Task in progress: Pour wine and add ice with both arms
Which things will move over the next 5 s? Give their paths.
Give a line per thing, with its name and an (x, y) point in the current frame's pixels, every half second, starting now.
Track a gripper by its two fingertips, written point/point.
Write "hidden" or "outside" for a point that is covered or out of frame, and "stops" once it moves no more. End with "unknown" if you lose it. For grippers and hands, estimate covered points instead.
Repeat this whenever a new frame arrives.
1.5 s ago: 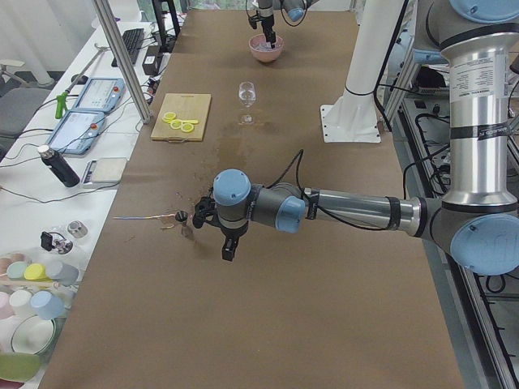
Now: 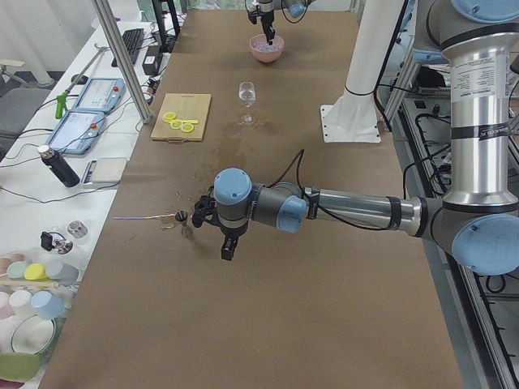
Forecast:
clear ice cube: (270, 44) (255, 43) (243, 55) (239, 67) (240, 73) (242, 79) (244, 87) (246, 96) (247, 100) stops
robot's left gripper: (230, 255)/(239, 229) (231, 258)/(239, 231) (231, 262)/(238, 235) (230, 265)/(237, 238) (229, 265)/(237, 238) (229, 264)/(237, 237) (229, 264)/(236, 237) (227, 264)/(235, 237) (221, 263)/(228, 236) (216, 264)/(222, 235) (223, 271)/(228, 241)
robot's right gripper: (270, 46)/(269, 44) (256, 42)/(255, 40) (244, 55)/(244, 53) (237, 74)/(237, 71) (237, 83)/(238, 81) (241, 82)/(241, 79) (243, 83)/(244, 80) (241, 80)/(243, 72) (232, 49)/(232, 42) (233, 22)/(231, 15) (238, 7)/(235, 0)

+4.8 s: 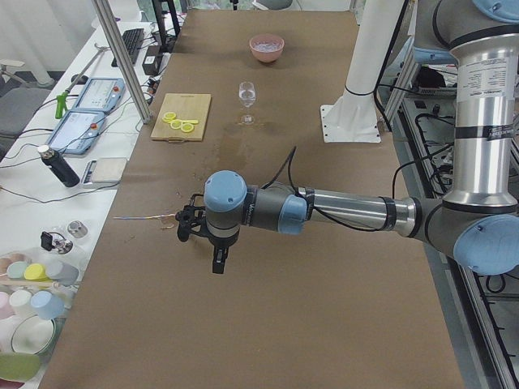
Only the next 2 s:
robot's left gripper: (220, 268)/(225, 239) (231, 273)/(235, 244) (232, 273)/(236, 244) (230, 270)/(235, 240) (230, 268)/(235, 239)
robot's right gripper: (236, 11)/(232, 4) (244, 6)/outside (248, 6)/outside (250, 5)/outside (253, 3)/outside

